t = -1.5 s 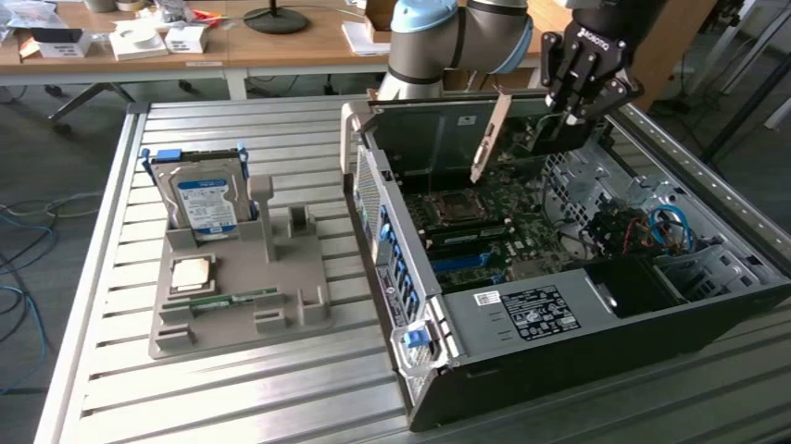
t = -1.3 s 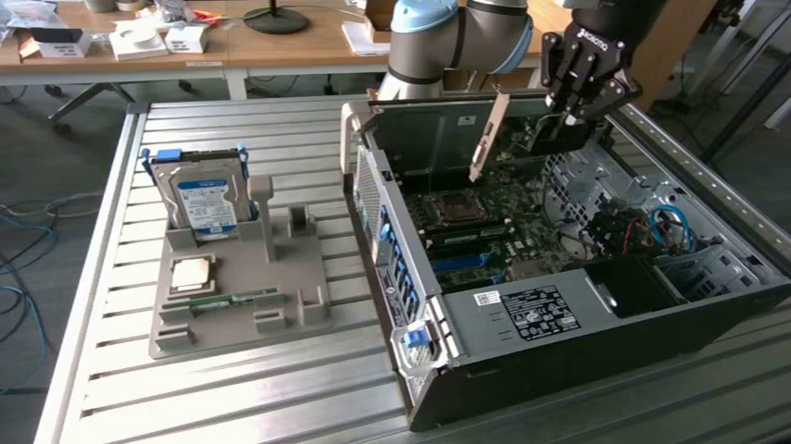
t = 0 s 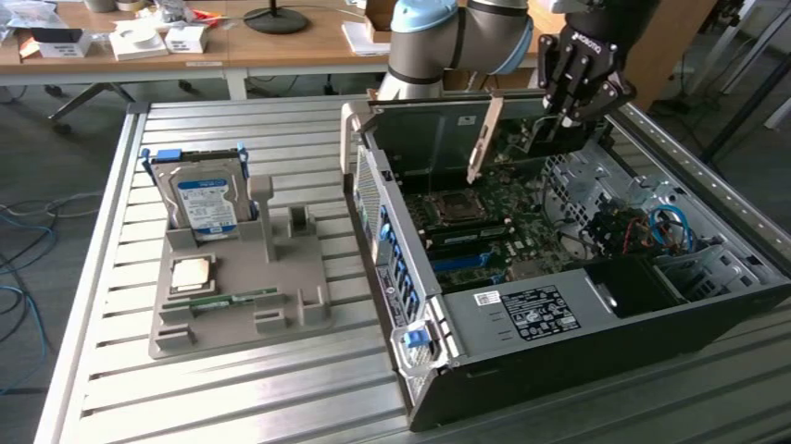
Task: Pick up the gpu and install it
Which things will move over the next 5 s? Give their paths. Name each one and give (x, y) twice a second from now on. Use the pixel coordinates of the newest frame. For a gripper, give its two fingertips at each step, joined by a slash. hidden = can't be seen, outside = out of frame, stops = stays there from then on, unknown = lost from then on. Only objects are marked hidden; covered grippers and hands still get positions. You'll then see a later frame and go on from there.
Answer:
graphics card: (541, 136) (541, 136) (538, 136) (535, 137) (529, 138) (529, 138) (527, 139) (524, 139) (524, 139) (521, 143) (520, 145)
gripper: (548, 129)/(556, 137) (548, 130)/(555, 138) (547, 130)/(555, 139) (543, 132)/(551, 140) (538, 133)/(546, 142) (538, 134)/(545, 142) (536, 134)/(543, 142) (533, 134)/(540, 142) (532, 135)/(540, 143) (531, 138)/(538, 147) (529, 142)/(536, 151)

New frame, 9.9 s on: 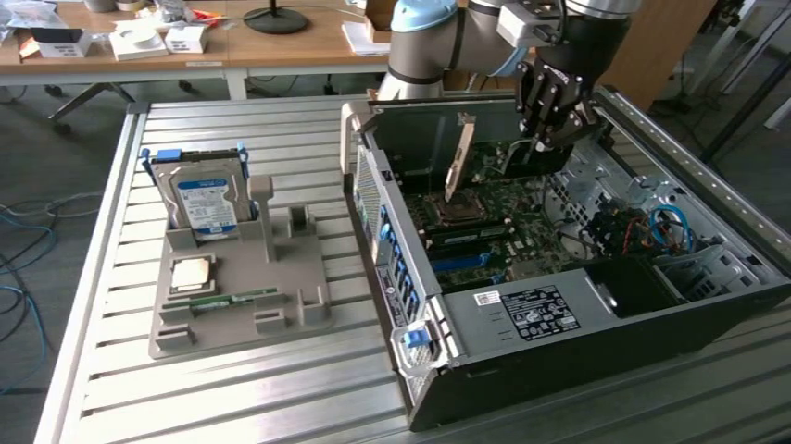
graphics card: (514, 155) (513, 156) (511, 157) (509, 157) (508, 158) (506, 160) (505, 161) (504, 164) (503, 166) stops
gripper: (525, 152)/(532, 160) (523, 152)/(530, 161) (522, 152)/(529, 161) (520, 152)/(527, 161) (519, 153)/(525, 162) (518, 156)/(524, 165) (518, 157)/(524, 165) (516, 160)/(523, 168) (514, 164)/(521, 172) stops

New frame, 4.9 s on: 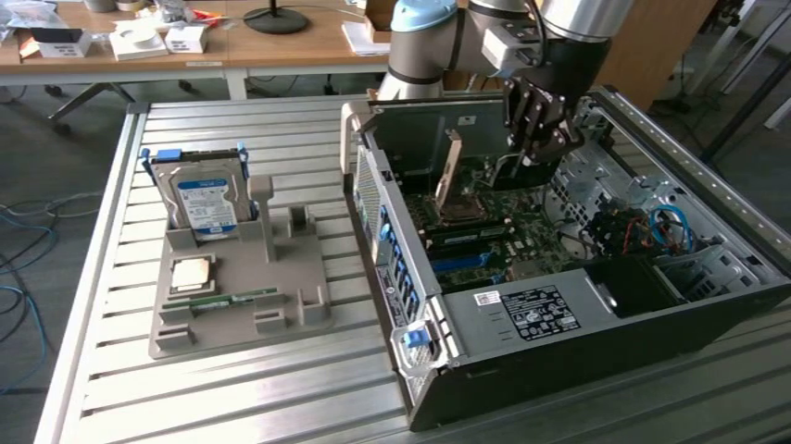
graphics card: (501, 170) (500, 172) (499, 173) (498, 174) (497, 176) (495, 177) (494, 179) (492, 182) (490, 187) (488, 191) (486, 195)
gripper: (513, 166)/(519, 174) (512, 167)/(518, 176) (511, 169)/(517, 177) (511, 169)/(517, 177) (510, 170)/(516, 178) (509, 172)/(515, 180) (508, 174)/(514, 183) (506, 177)/(512, 185) (504, 181)/(510, 189) (502, 186)/(508, 194) (501, 188)/(506, 197)

